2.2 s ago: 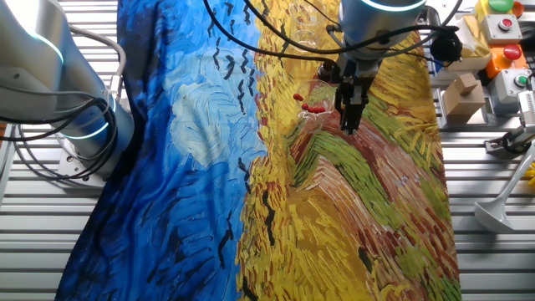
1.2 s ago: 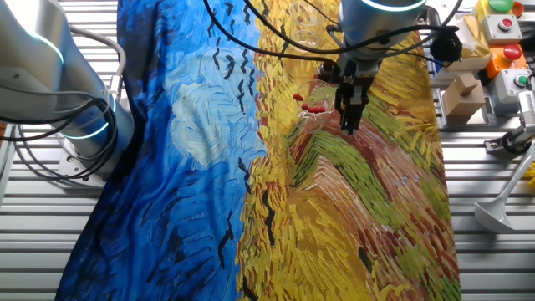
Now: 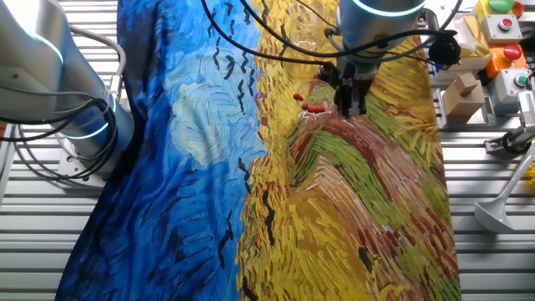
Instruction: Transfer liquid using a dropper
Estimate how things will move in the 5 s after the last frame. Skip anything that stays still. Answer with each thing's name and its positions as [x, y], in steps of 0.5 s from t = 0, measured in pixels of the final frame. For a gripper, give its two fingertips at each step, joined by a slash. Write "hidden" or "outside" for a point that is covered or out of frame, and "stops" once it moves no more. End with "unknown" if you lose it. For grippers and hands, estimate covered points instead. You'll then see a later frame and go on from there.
gripper: [340, 100]/[342, 119] [340, 109]/[340, 110] [340, 109]/[340, 109] [337, 111]/[337, 111] [335, 111]/[335, 111] [336, 111]/[336, 111] [317, 100]/[317, 100] [303, 95]/[303, 95] [305, 96]/[305, 96] [305, 91]/[305, 91] [302, 84]/[305, 92]

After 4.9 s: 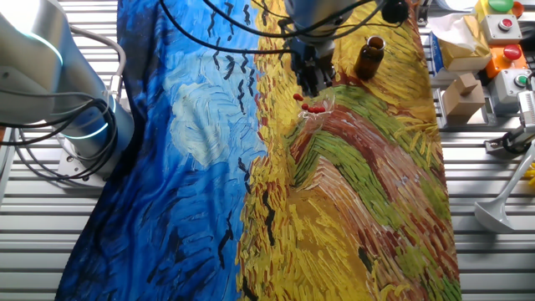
glass dropper with red bulb: [305, 109] [305, 109] [305, 109] [305, 109] [305, 109] [306, 109] [307, 109] [311, 104] [315, 95] [319, 79] [324, 68]
gripper: [302, 84]/[305, 92] [301, 86]/[307, 98] [297, 87]/[304, 102] [295, 90]/[299, 98] [294, 90]/[298, 98] [295, 92]/[299, 100] [296, 95]/[298, 97] [302, 93]/[303, 94] [305, 82]/[305, 83] [312, 67]/[313, 68] [319, 58]/[319, 58]

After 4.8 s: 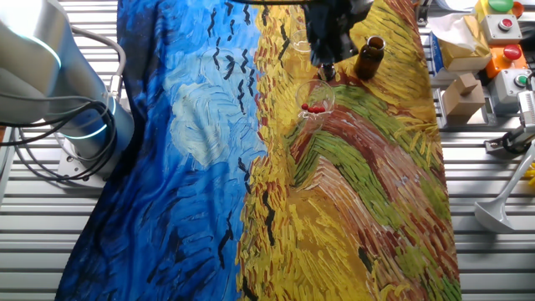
glass dropper with red bulb: [323, 69] [326, 67] [325, 67] [326, 67] [324, 68] [325, 68] [324, 67] [349, 53] [356, 45] [361, 40] [366, 35]
gripper: [316, 60]/[316, 61] [318, 58]/[319, 59] [319, 58]/[319, 58] [319, 58]/[319, 59] [319, 58]/[319, 58] [318, 58]/[319, 59] [318, 57]/[318, 58] [344, 42]/[345, 43] [353, 31]/[354, 32] stops

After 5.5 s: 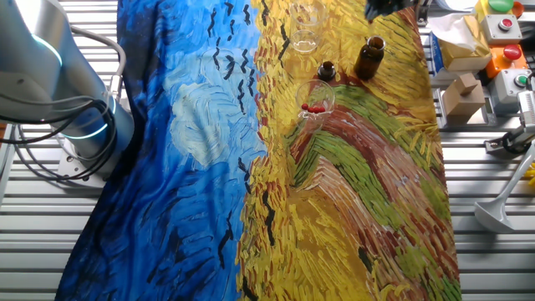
glass dropper with red bulb: [371, 29] [374, 28] [376, 27] [382, 25] [383, 24] [379, 27] [376, 31] [374, 36] [372, 38] stops
gripper: [368, 17]/[368, 18] [373, 17]/[373, 17] [374, 17]/[374, 17] [383, 11]/[384, 11] [380, 13]/[380, 13] [375, 16]/[375, 17] [375, 21]/[375, 21] [373, 27]/[374, 27] [372, 28]/[372, 28] [371, 32]/[371, 32] [370, 33]/[370, 33]

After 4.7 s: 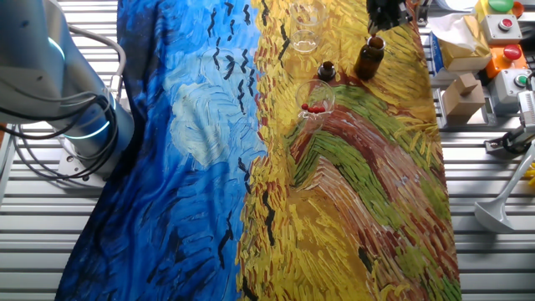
glass dropper with red bulb: [371, 40] [370, 41] [371, 41] [371, 41] [371, 44] [371, 47] [371, 49] [370, 51] stops
gripper: [371, 33]/[371, 33] [370, 33]/[370, 33] [370, 33]/[370, 33] [370, 33]/[371, 33] [372, 38]/[372, 38] [372, 41]/[372, 41] [372, 45]/[372, 45] [372, 46]/[372, 47] [372, 46]/[372, 47] [371, 44]/[374, 49] [366, 35]/[379, 53]

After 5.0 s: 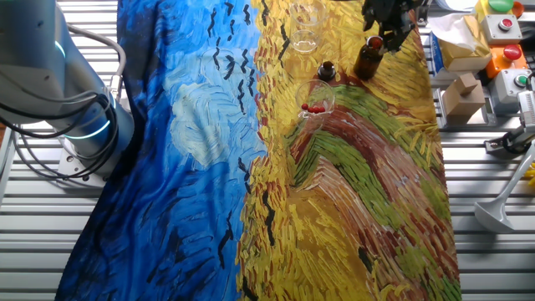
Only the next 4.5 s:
gripper: [366, 35]/[379, 53] [368, 41]/[377, 54] [369, 42]/[377, 55] [369, 42]/[377, 54] [372, 46]/[374, 51] [372, 47]/[373, 48] [373, 44]/[373, 45] [373, 44]/[373, 45] [371, 44]/[374, 48] [368, 39]/[379, 56]

